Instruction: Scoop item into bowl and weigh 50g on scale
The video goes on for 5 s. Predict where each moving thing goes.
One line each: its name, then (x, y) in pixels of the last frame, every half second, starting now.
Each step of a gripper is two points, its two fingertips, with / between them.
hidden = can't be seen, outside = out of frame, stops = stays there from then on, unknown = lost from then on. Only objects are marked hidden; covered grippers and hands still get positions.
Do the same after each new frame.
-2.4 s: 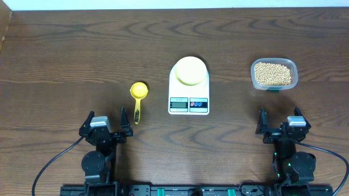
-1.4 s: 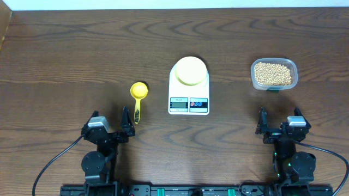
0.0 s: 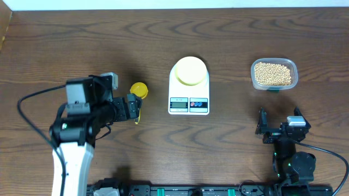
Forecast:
yellow measuring scoop: (139, 99) (139, 99) (139, 99) (139, 99) (139, 99) (140, 99) (142, 99) (145, 99) (146, 74) (150, 50) (154, 44)
robot's left gripper: (115, 102)/(141, 100) (125, 118)/(147, 113) (122, 115)/(145, 112) (128, 106)/(148, 106) (132, 105)/(151, 105) (139, 105)/(148, 105) (143, 106)/(146, 106) (150, 105)/(150, 105) (150, 81)/(151, 80) (157, 56)/(157, 56) (157, 50)/(158, 50)
robot's right gripper: (261, 109)/(293, 108) (261, 109)/(293, 108) (261, 109)/(293, 108) (261, 109)/(293, 108) (261, 109)/(293, 108) (261, 109)/(293, 108) (261, 109)/(293, 108) (261, 109)/(293, 108) (261, 109)/(293, 108) (261, 109)/(293, 108) (255, 109)/(284, 99)

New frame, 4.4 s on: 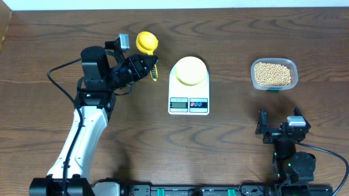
yellow measuring scoop: (149, 51) (153, 45) (159, 41) (167, 39) (175, 40) (176, 37) (177, 33) (177, 32) (176, 30) (181, 32) (185, 36)
robot's left gripper: (156, 57)/(156, 57) (157, 52)/(158, 51) (169, 49)/(169, 48) (175, 48)/(175, 47) (183, 48)/(183, 48) (185, 42)/(185, 42) (183, 39)/(184, 39) (186, 39)/(186, 38) (184, 37)/(185, 37) (190, 39)/(190, 39) (191, 40)/(192, 39)
robot's right gripper: (261, 109)/(293, 108) (253, 109)/(281, 102) (262, 104)/(296, 90) (245, 84)/(272, 58) (240, 65)/(261, 51) (217, 66)/(237, 52) (210, 64)/(227, 55) (199, 66)/(216, 59) (196, 64)/(211, 62) (200, 60)/(206, 66) (197, 61)/(200, 66)

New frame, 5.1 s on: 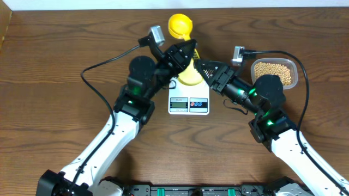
yellow measuring scoop: (185, 36) (189, 38) (188, 37) (188, 37) (188, 38) (191, 39) (193, 39) (196, 40) (200, 38) (201, 43) (201, 48)
robot's left gripper: (195, 41)/(195, 41) (198, 42)/(199, 42) (196, 41)/(197, 41) (196, 41)/(197, 40) (197, 41)/(197, 41) (201, 44)/(201, 44) (202, 45)/(203, 45) (198, 48)/(209, 43) (189, 44)/(205, 40) (167, 43)/(184, 36) (167, 52)/(183, 43)
robot's right gripper: (195, 62)/(198, 67) (196, 61)/(198, 65) (200, 58)/(201, 61) (200, 57)/(202, 60) (200, 58)/(201, 61) (200, 60)/(201, 62) (200, 61)/(201, 62) (200, 62)/(200, 62) (204, 61)/(204, 61) (207, 67)/(207, 67) (207, 71)/(207, 71)

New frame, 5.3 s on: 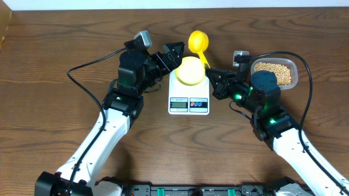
yellow measuring scoop: (201, 50) (192, 51) (186, 54) (183, 57) (183, 58) (184, 56) (183, 56) (184, 56) (185, 55) (187, 53) (188, 52)
robot's left gripper: (166, 53)/(183, 44) (166, 53)/(183, 44) (170, 51)/(179, 46) (171, 51)/(178, 47) (171, 50)/(178, 47) (172, 50)/(177, 47) (172, 49)/(177, 46) stops
robot's right gripper: (207, 70)/(207, 70) (204, 71)/(204, 71) (197, 75)/(197, 75) (193, 80)/(193, 80) (194, 78)/(194, 78) (195, 77)/(195, 77) (195, 78)/(195, 78) (194, 77)/(194, 77) (194, 78)/(194, 78) (188, 81)/(197, 73) (188, 74)/(198, 67)

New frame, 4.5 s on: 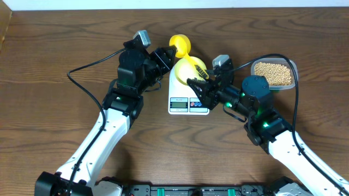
robot's right gripper: (188, 81)/(197, 73) (188, 74)/(198, 67) (193, 67)/(202, 63) (198, 62)/(206, 59) (197, 61)/(206, 57) (196, 55)/(207, 52) (199, 54)/(210, 52) (202, 55)/(213, 52) (201, 60)/(208, 57) (203, 60)/(206, 59) (204, 60)/(204, 60)

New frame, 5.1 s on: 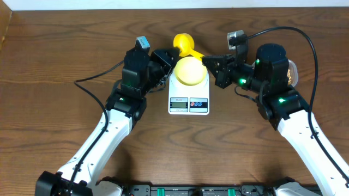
yellow measuring scoop: (190, 49) (204, 42) (218, 47) (223, 54) (228, 54) (239, 58) (263, 43) (273, 36) (275, 33) (273, 32) (270, 33)
robot's left gripper: (177, 52)/(179, 48) (174, 57)/(182, 43) (171, 61)/(183, 55) (166, 79)/(180, 75) (173, 93)/(174, 92) (165, 92)/(178, 92) (159, 91)/(183, 91) (156, 95)/(157, 95) (153, 96)/(154, 96) (156, 96)/(157, 96) (176, 89)/(176, 89)
robot's right gripper: (204, 60)/(204, 60) (214, 53)/(214, 53) (224, 57)/(224, 57) (228, 64)/(228, 64) (233, 64)/(233, 64) (244, 69)/(244, 69) (269, 56)/(269, 56) (278, 48)/(278, 48) (278, 48)/(278, 48) (276, 42)/(276, 42) (274, 44)/(274, 44)

